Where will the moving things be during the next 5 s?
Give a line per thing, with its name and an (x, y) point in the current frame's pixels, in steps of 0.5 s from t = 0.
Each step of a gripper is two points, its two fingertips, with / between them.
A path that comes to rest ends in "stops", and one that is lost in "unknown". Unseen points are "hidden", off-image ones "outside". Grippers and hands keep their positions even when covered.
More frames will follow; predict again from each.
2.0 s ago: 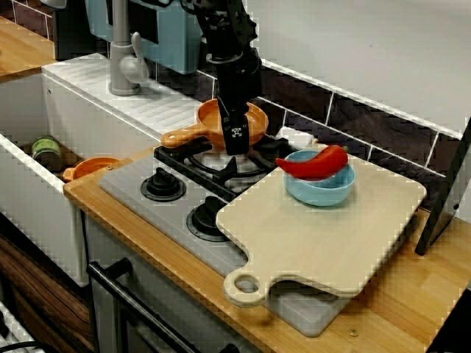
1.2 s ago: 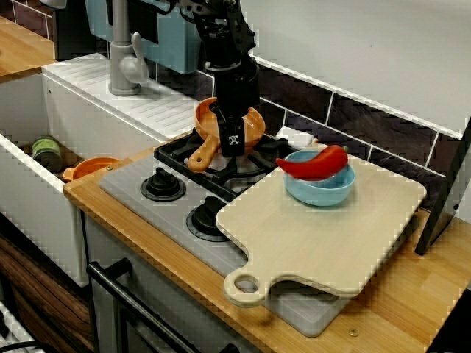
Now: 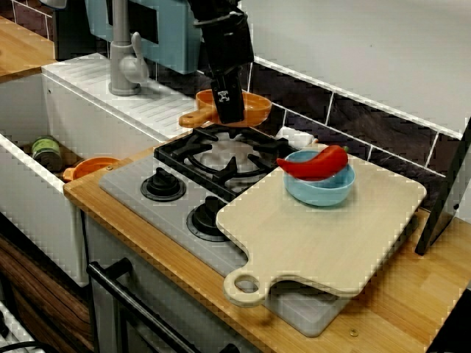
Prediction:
orange frying pan: (229, 110) (240, 105) (235, 115) (233, 121) (230, 127) (230, 131) (231, 135) stops
black robot gripper: (233, 122)/(233, 116) (243, 119)/(242, 113) (235, 132)/(235, 126) (233, 140)/(233, 134) (230, 148)/(231, 142) (231, 151)/(231, 144) (234, 149)/(234, 143) (240, 146)/(242, 128) (264, 132)/(263, 110) (308, 117)/(298, 93) (343, 125)/(320, 97)

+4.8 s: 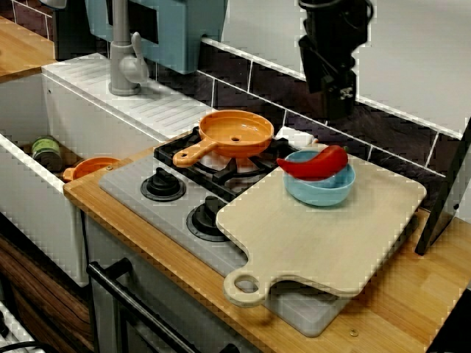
black robot gripper: (339, 118)/(316, 91) (349, 135)/(326, 107) (355, 151)/(331, 121) (351, 163)/(328, 132) (341, 164)/(316, 135) (336, 163)/(309, 135) (333, 172)/(305, 143) (332, 177)/(304, 148) (333, 178)/(304, 149) (332, 181)/(303, 152) (330, 185)/(302, 156)

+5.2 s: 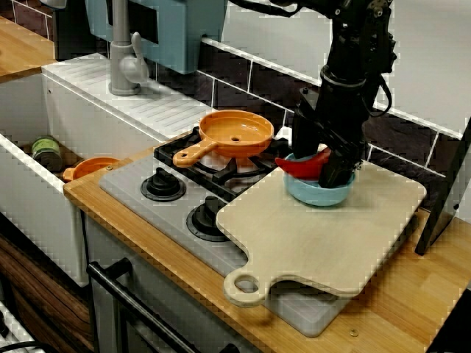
red chili pepper: (315, 164) (313, 163) (307, 149) (292, 117) (264, 110) (240, 106) (215, 102) (211, 107) (220, 118) (229, 129) (230, 131)
black robot gripper: (330, 186)/(302, 157) (326, 184)/(308, 163) (321, 167)/(303, 148) (306, 134)/(287, 116) (276, 126)/(261, 109) (252, 122)/(237, 105) (228, 117)/(213, 101) (221, 118)/(204, 100) (225, 121)/(205, 102) (230, 125)/(207, 103) (249, 127)/(226, 105)

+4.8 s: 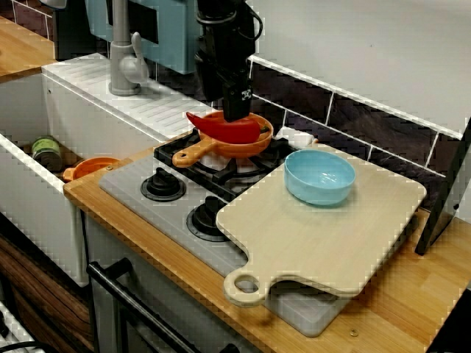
light blue bowl: (319, 177) (319, 177) (319, 177) (319, 177) (319, 177) (319, 177) (319, 177) (319, 177) (316, 178) (306, 180) (297, 181)
black robot gripper: (235, 121)/(212, 99) (269, 135)/(248, 113) (293, 140)/(271, 118) (300, 149)/(274, 125) (314, 152)/(285, 128) (338, 149)/(307, 125) (359, 157)/(324, 134) (362, 167)/(326, 145) (358, 178)/(322, 154) (348, 181)/(312, 157) (340, 178)/(305, 154)

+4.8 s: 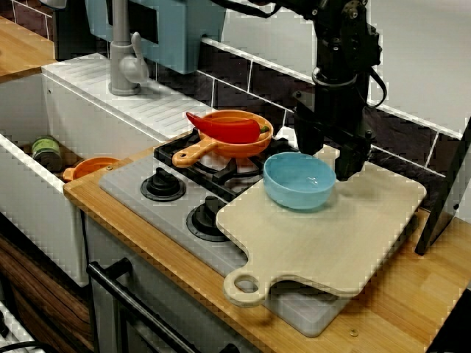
light blue bowl: (300, 181) (292, 182) (285, 183) stops
black robot gripper: (343, 179)/(308, 155) (336, 176)/(300, 153) (330, 174)/(293, 151) (323, 151)/(291, 132) (311, 141)/(281, 124) (308, 142)/(284, 124) (305, 143)/(286, 124) (302, 144)/(289, 124) (297, 157)/(287, 137) (293, 172)/(284, 153) (288, 188)/(281, 170)

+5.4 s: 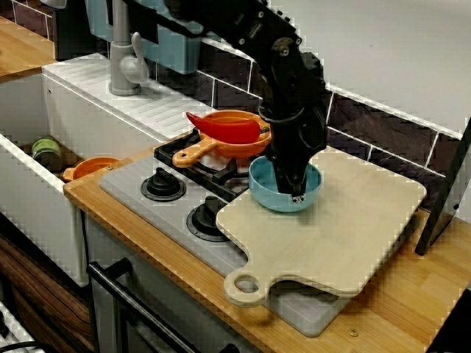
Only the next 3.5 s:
light blue bowl: (285, 183) (296, 179) (314, 176) (329, 174) (335, 169) (336, 168) (334, 169) (329, 169)
black robot gripper: (293, 195)/(286, 176) (310, 190)/(304, 173) (329, 186)/(321, 170) (342, 183)/(333, 167) (347, 178)/(338, 163) (343, 177)/(334, 162) (325, 173)/(317, 158) (304, 165)/(297, 149)

